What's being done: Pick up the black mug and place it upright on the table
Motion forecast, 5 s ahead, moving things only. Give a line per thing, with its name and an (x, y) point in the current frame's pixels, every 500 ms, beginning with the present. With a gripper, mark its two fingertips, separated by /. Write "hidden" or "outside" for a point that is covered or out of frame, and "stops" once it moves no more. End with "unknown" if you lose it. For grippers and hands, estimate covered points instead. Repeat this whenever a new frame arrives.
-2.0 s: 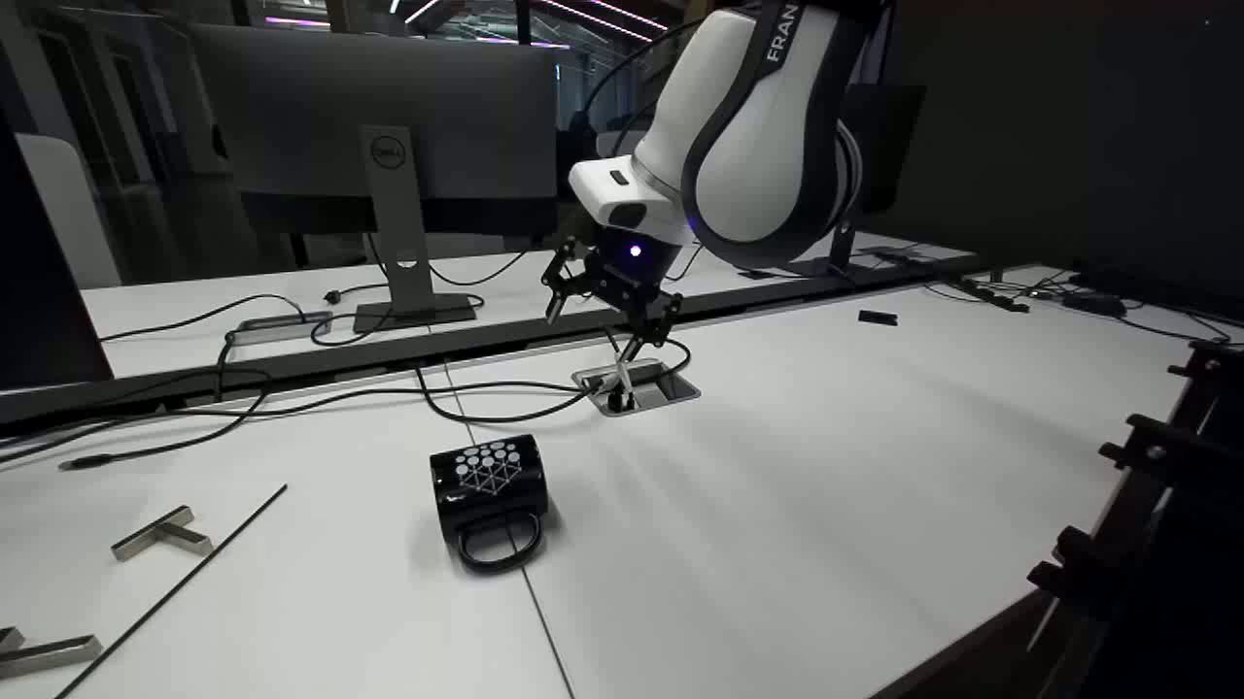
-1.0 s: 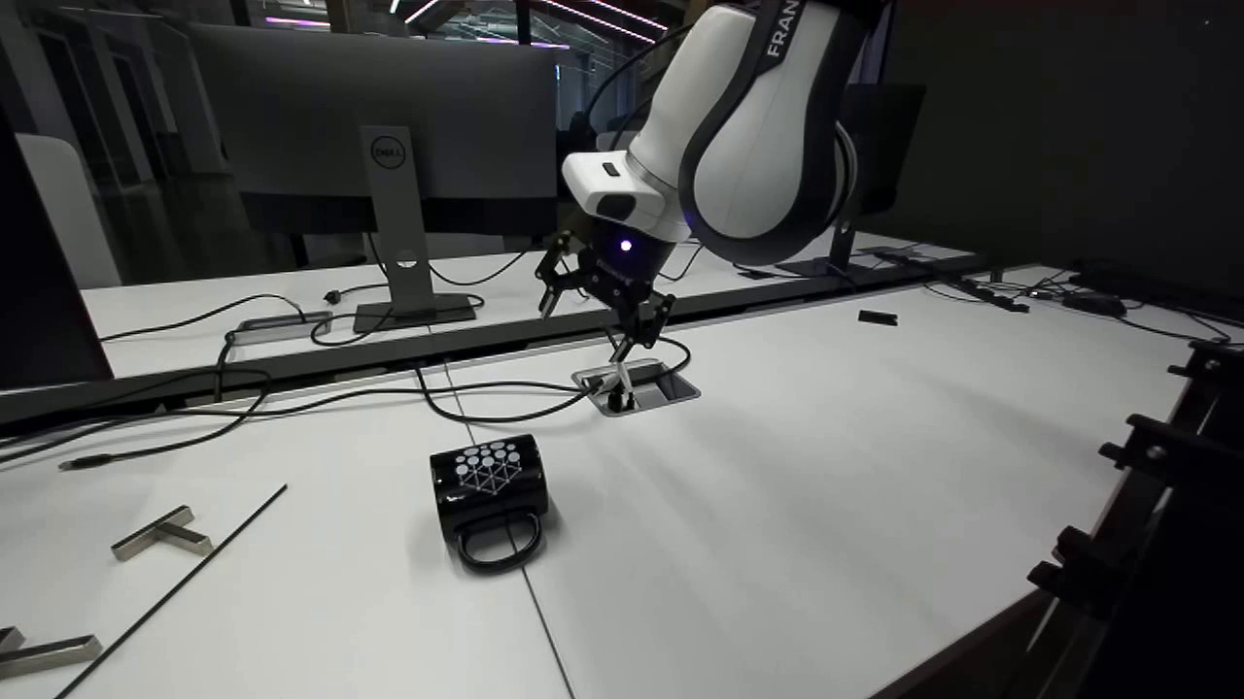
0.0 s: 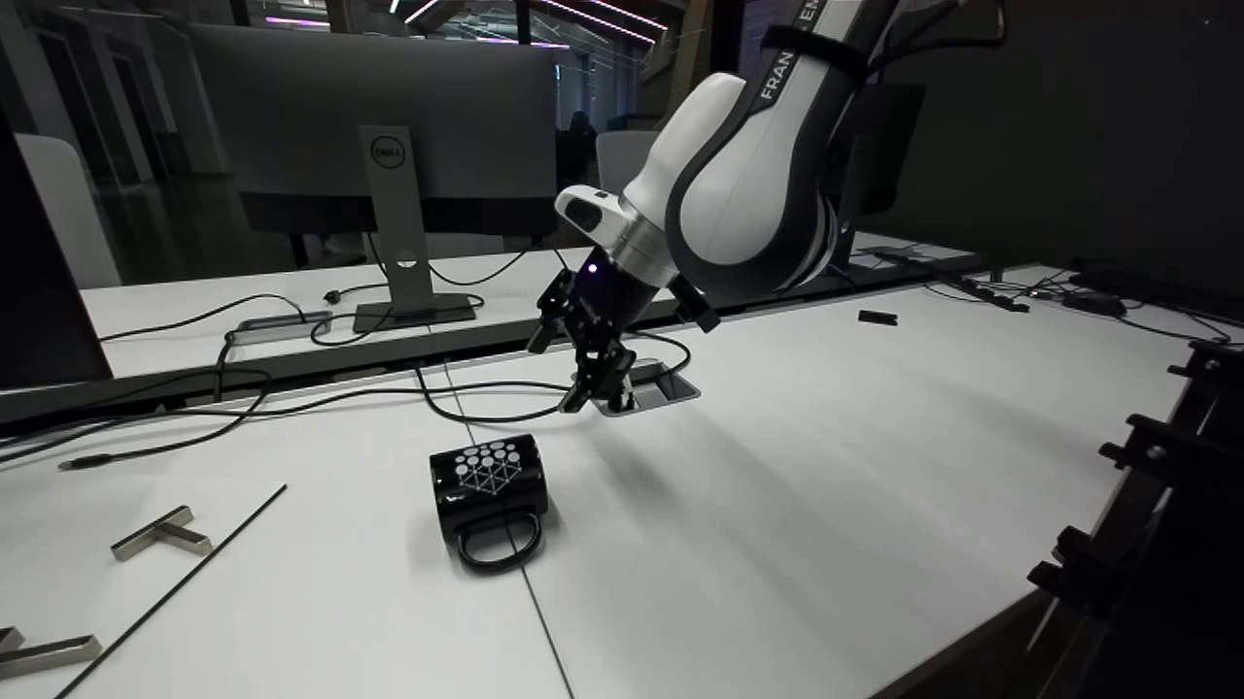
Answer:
gripper: (533, 354)/(562, 410) (530, 359)/(556, 415) (520, 346)/(535, 400) (526, 340)/(529, 387) (500, 308)/(495, 350) (475, 304)/(457, 330) (506, 362)/(477, 371) (537, 413)/(501, 412) (536, 423)/(496, 418) (540, 434)/(499, 426) (550, 453)/(505, 441)

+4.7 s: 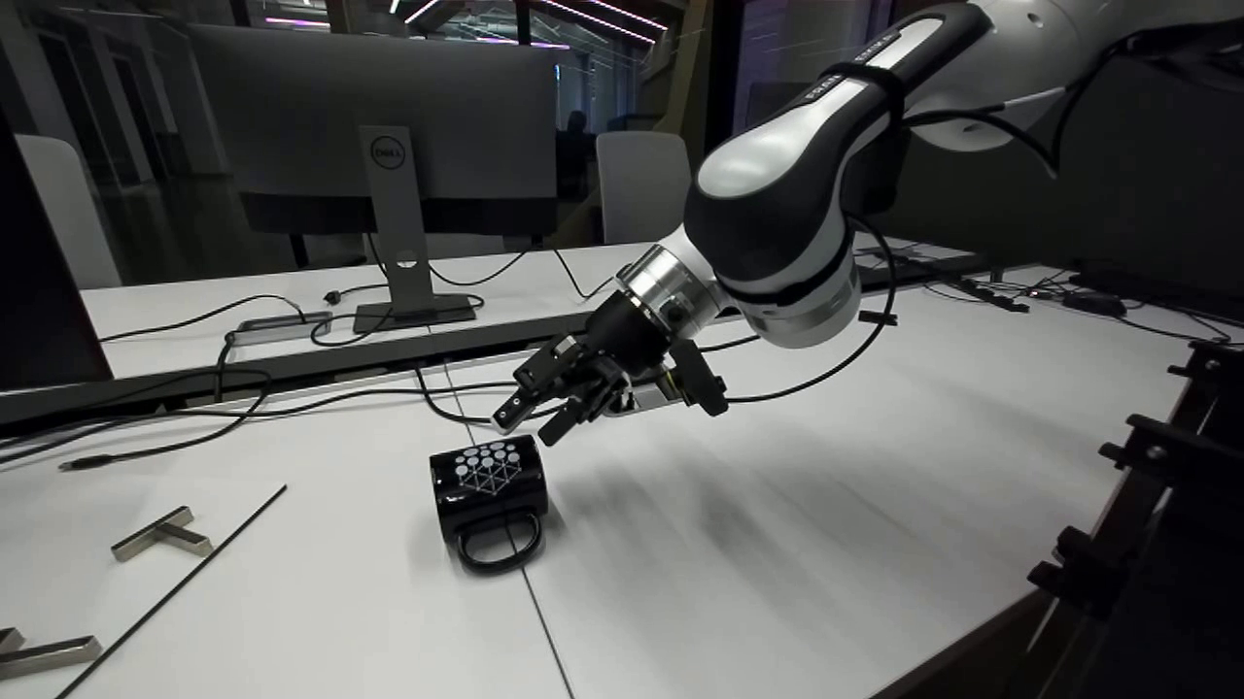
gripper: (543, 441)/(500, 431) (546, 452)/(501, 439) (513, 414)/(468, 388) (539, 419)/(496, 394) (551, 424)/(507, 399) (545, 430)/(504, 399) (551, 485)/(507, 457) (543, 505)/(496, 482) (540, 497)/(493, 475) (539, 487)/(491, 467) (517, 473)/(480, 460)

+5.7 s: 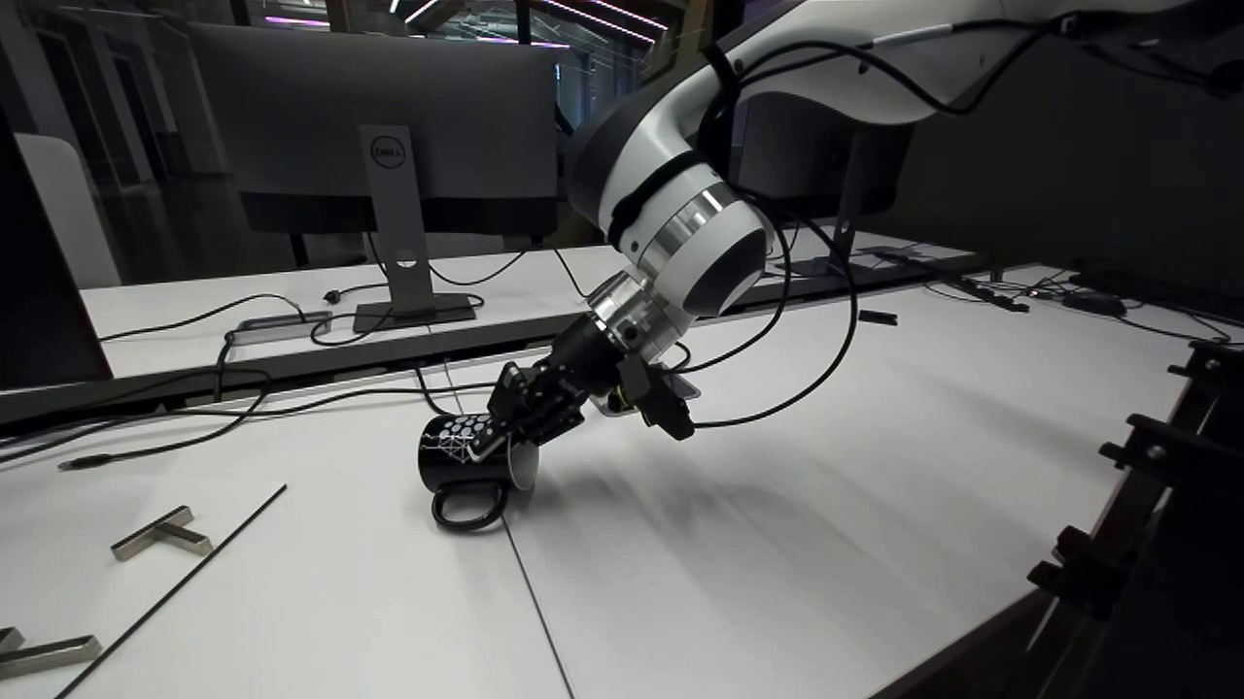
black patterned mug: (476, 460) (492, 455) (507, 450) (535, 441) (559, 439) (604, 436) (640, 439) (671, 442) stops
gripper: (489, 462)/(478, 459) (488, 444)/(481, 443) (502, 445)/(494, 445) (528, 433)/(519, 434) (558, 421)/(550, 423) (597, 423)/(589, 427) (644, 422)/(637, 428) (660, 421)/(653, 427) (668, 419)/(661, 425) (663, 402)/(636, 424) (655, 376)/(604, 411)

